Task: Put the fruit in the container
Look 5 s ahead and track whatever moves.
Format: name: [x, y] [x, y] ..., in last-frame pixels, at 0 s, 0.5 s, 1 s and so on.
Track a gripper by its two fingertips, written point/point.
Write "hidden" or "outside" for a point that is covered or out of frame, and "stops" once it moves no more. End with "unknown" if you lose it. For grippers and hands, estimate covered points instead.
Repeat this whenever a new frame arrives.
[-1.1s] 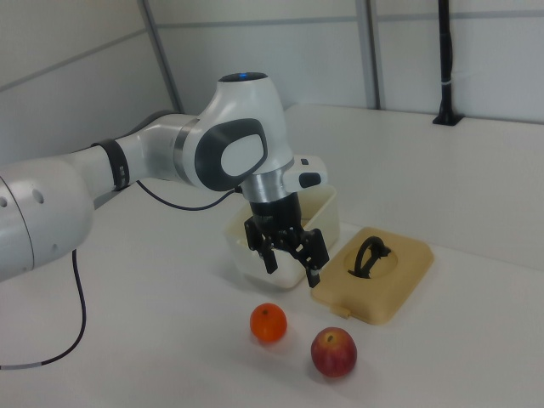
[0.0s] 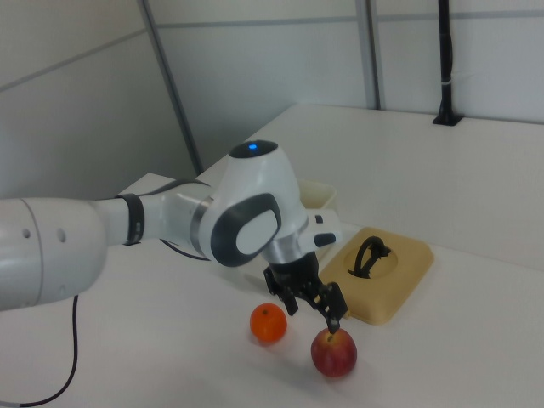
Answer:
red apple: [334, 352] [337, 328] [341, 304] [344, 280] [292, 223] [278, 239] [278, 253] [279, 252] hidden hidden hidden
orange: [269, 323] [269, 323] [269, 323] [269, 323] [269, 323] [269, 323] [269, 323] [269, 323] [269, 323] [270, 301] [274, 262]
gripper: [334, 328]/[296, 312] [357, 355]/[318, 339] [356, 363]/[322, 350] [358, 292]/[326, 276] [300, 224]/[271, 210] [284, 221]/[253, 206] [270, 269]/[236, 256] [278, 305]/[244, 295] [283, 324]/[248, 316] [285, 329]/[257, 323] [292, 288]/[264, 282]

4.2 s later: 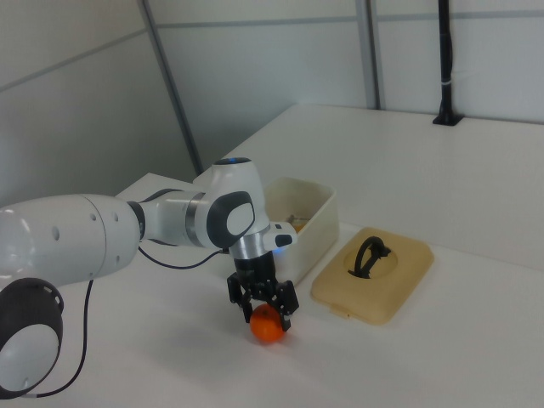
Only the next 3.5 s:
orange: [269, 323] [272, 284] [275, 245] [278, 207] [269, 225] [260, 244] [256, 252] [256, 252]
gripper: [286, 328]/[252, 321] [288, 321]/[260, 315] [291, 259]/[263, 251] [293, 216]/[266, 205] [286, 215]/[256, 202] [280, 250]/[243, 244] [290, 264]/[250, 256] [293, 267]/[253, 259]

